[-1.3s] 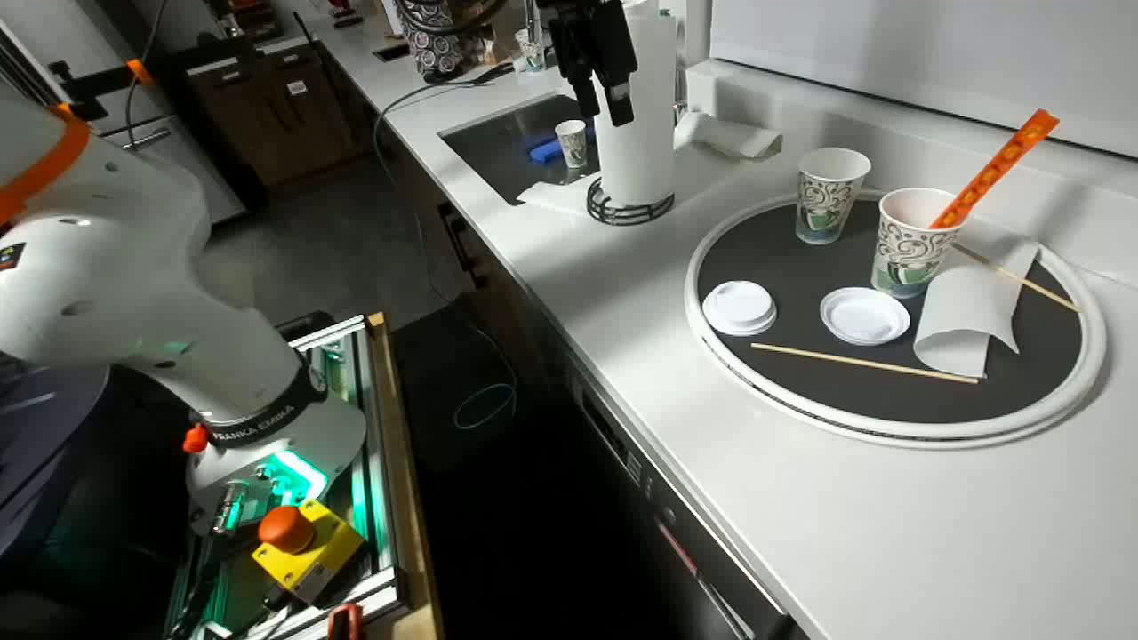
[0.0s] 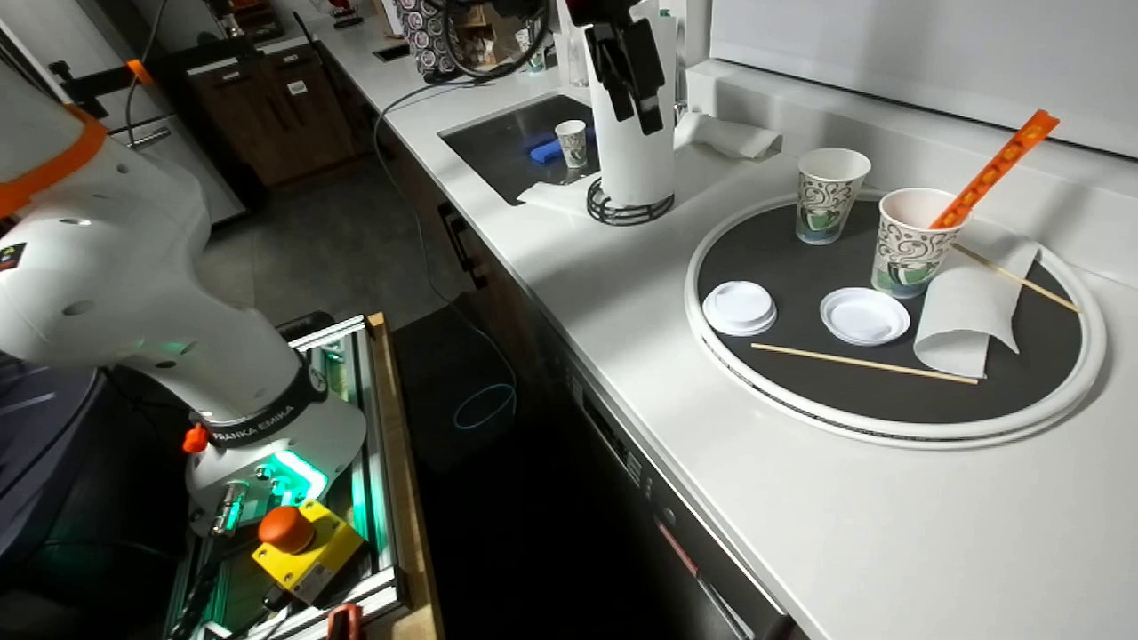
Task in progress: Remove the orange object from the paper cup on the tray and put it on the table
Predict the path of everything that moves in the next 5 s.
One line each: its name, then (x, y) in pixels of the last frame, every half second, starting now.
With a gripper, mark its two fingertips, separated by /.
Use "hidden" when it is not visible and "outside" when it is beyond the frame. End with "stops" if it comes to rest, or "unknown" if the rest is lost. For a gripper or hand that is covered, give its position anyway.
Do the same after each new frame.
orange plastic spirit level: (973, 194) (973, 194) (973, 194) (973, 194) (973, 194) (971, 194) (953, 190) (955, 186) (965, 165) (985, 110) (966, 103)
gripper: (655, 131)/(628, 120) (751, 189)/(722, 172) (803, 199)/(782, 174) (853, 173)/(849, 140) (995, 151)/(987, 116) (1015, 163)/(1006, 139) (1018, 171)/(1015, 165) (1018, 165)/(1018, 165) (1029, 152)/(1029, 152) (1081, 49)/(1081, 49) (1081, 34)/(1081, 34)

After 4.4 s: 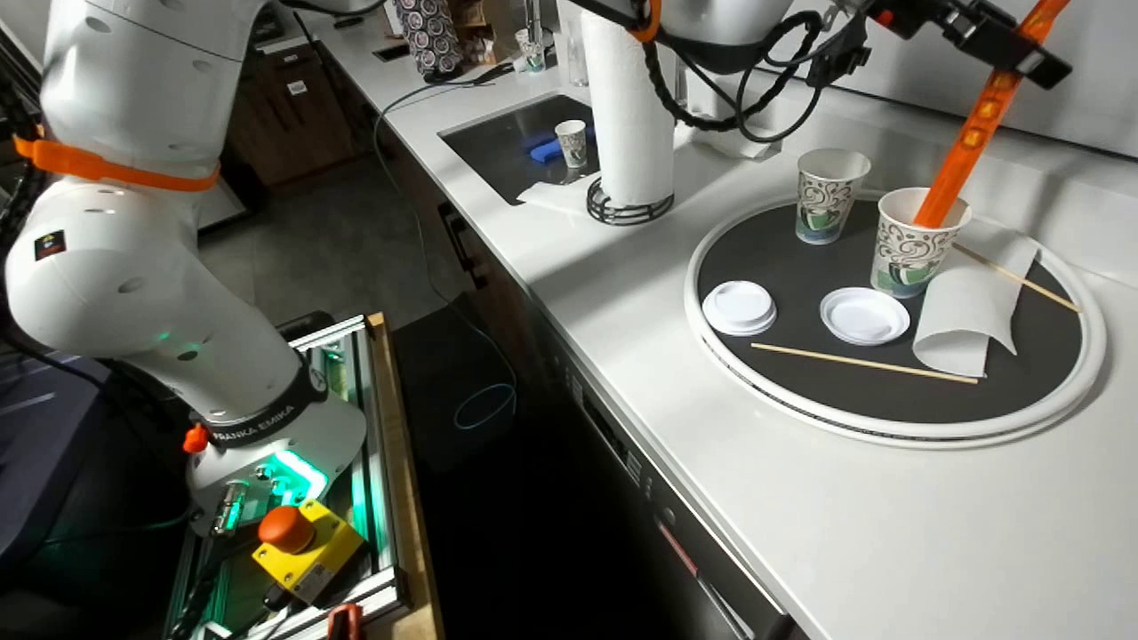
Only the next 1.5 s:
orange plastic spirit level: (987, 116) (977, 89) (902, 197) (822, 315)
gripper: (1066, 77)/(1066, 77) (1102, 6)/(1102, 6) (932, 203)/(933, 203) (850, 292)/(859, 292)

